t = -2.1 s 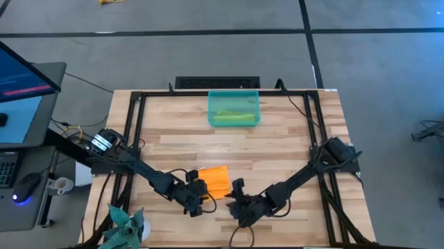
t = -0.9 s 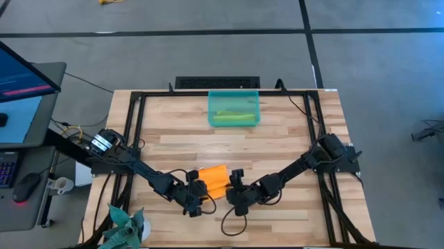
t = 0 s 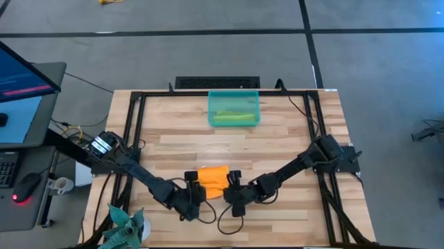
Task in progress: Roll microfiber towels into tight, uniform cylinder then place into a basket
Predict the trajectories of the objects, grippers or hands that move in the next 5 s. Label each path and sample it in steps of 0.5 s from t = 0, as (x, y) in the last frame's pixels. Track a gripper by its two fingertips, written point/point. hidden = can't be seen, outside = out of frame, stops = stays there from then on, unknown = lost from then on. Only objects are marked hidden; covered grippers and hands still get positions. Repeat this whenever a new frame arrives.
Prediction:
orange microfiber towel: (213, 183) (211, 183) (211, 183) (211, 183) (211, 183) (211, 185) (210, 187) (212, 202) (212, 199) stops
robot's left gripper: (205, 189)/(205, 196) (204, 194)/(204, 200) (205, 198)/(205, 204) (203, 192)/(203, 200) (203, 190)/(203, 199) (202, 184)/(202, 190) (198, 197)/(198, 198) (199, 214)/(199, 214) (198, 212)/(198, 212) (198, 211)/(198, 213) (193, 208)/(194, 216)
robot's right gripper: (226, 192)/(226, 192) (224, 193)/(224, 192) (225, 193)/(225, 192) (225, 193)/(225, 192) (225, 193)/(225, 192) (225, 195)/(225, 194) (224, 206)/(224, 205) (229, 222)/(229, 221) (228, 210)/(228, 210) stops

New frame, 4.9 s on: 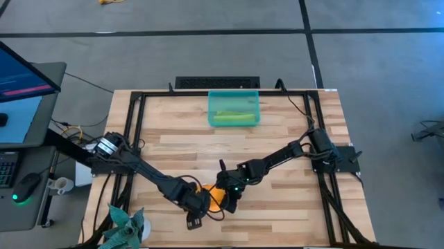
robot's left gripper: (195, 209)/(196, 217) (197, 216)/(196, 224) (208, 213)/(207, 220) (201, 200)/(201, 207) (205, 205)/(206, 212) (207, 204)/(207, 211) (202, 193)/(203, 199) stops
robot's right gripper: (227, 208)/(227, 208) (228, 207)/(228, 207) (227, 208)/(227, 207) (227, 208)/(227, 207) (227, 208)/(227, 207) (227, 208)/(227, 207) (227, 209)/(227, 208) (225, 209)/(227, 206) (226, 207)/(229, 202) (231, 197)/(232, 191) (222, 207)/(222, 200)

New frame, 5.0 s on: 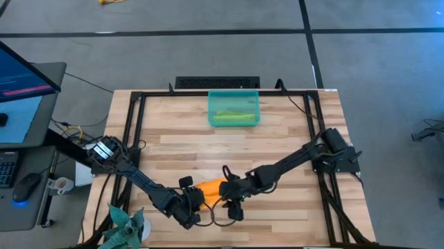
robot's left gripper: (199, 194)/(201, 200) (199, 194)/(201, 200) (200, 191)/(201, 198) (202, 191)/(205, 197) (210, 188)/(212, 194) (204, 191)/(206, 197) stops
robot's right gripper: (222, 207)/(222, 200) (223, 196)/(225, 189) (226, 194)/(228, 188) (226, 192)/(228, 188) (226, 192)/(228, 188) (226, 192)/(228, 188) (226, 196)/(230, 187) (231, 192)/(232, 179) (229, 206)/(225, 195) (228, 196)/(225, 185) (229, 193)/(226, 182)

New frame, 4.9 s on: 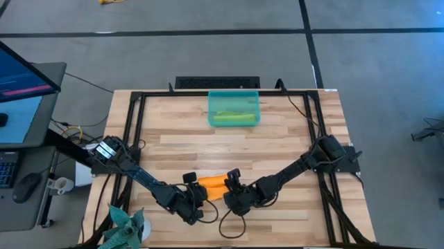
robot's left gripper: (203, 188)/(204, 194) (203, 188)/(204, 195) (203, 188)/(204, 195) (203, 188)/(204, 195) (203, 188)/(204, 195) (203, 188)/(204, 195) (203, 188)/(204, 194) (203, 188)/(204, 195) (202, 186)/(204, 196) (201, 189)/(200, 199) (203, 195)/(202, 205)
robot's right gripper: (227, 195)/(225, 184) (231, 198)/(228, 187) (227, 201)/(223, 190) (228, 200)/(225, 189) (225, 205)/(221, 194) (226, 198)/(223, 187) (229, 193)/(228, 182) (229, 191)/(228, 187) stops

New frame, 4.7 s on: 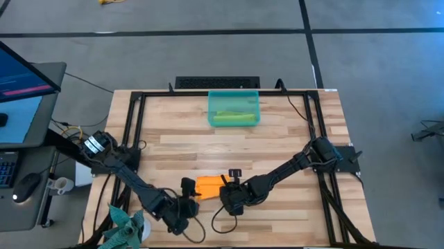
orange microfiber towel: (213, 187) (213, 186) (214, 185) (214, 183) (214, 189) (214, 196) (214, 203) (213, 201) (214, 205) stops
robot's left gripper: (201, 194)/(200, 204) (204, 195)/(203, 204) (203, 187)/(203, 196) (200, 183)/(200, 190) (198, 195)/(198, 197) (195, 217)/(194, 218) (195, 215)/(195, 216) (195, 213)/(196, 214) (195, 216)/(196, 218) (197, 214)/(197, 216) (197, 208)/(197, 216)
robot's right gripper: (227, 190)/(227, 188) (227, 190)/(227, 188) (227, 190)/(227, 188) (227, 192)/(227, 190) (227, 202)/(227, 200) (229, 223)/(228, 220) (229, 214)/(229, 213) (227, 207)/(227, 206) (229, 215)/(230, 214) stops

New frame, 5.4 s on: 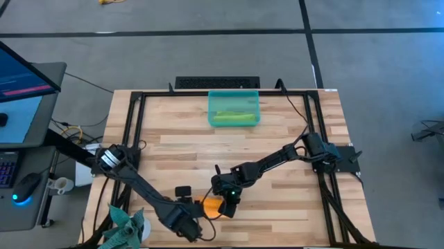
robot's left gripper: (191, 206)/(191, 212) (202, 221)/(201, 228) (209, 209)/(208, 216) (204, 205)/(203, 211) (204, 205)/(203, 212) (212, 214)/(210, 221) (207, 208)/(207, 215) (202, 210)/(202, 217) (202, 209)/(203, 215) (203, 208)/(204, 214) (207, 205)/(209, 211)
robot's right gripper: (229, 215)/(229, 214) (228, 215)/(229, 214) (228, 215)/(229, 214) (228, 216)/(229, 214) (229, 216)/(229, 215) (229, 216)/(229, 215) (229, 216)/(229, 215) (225, 217)/(227, 213) (228, 216)/(229, 210) (240, 203)/(241, 196) (246, 210)/(245, 204)

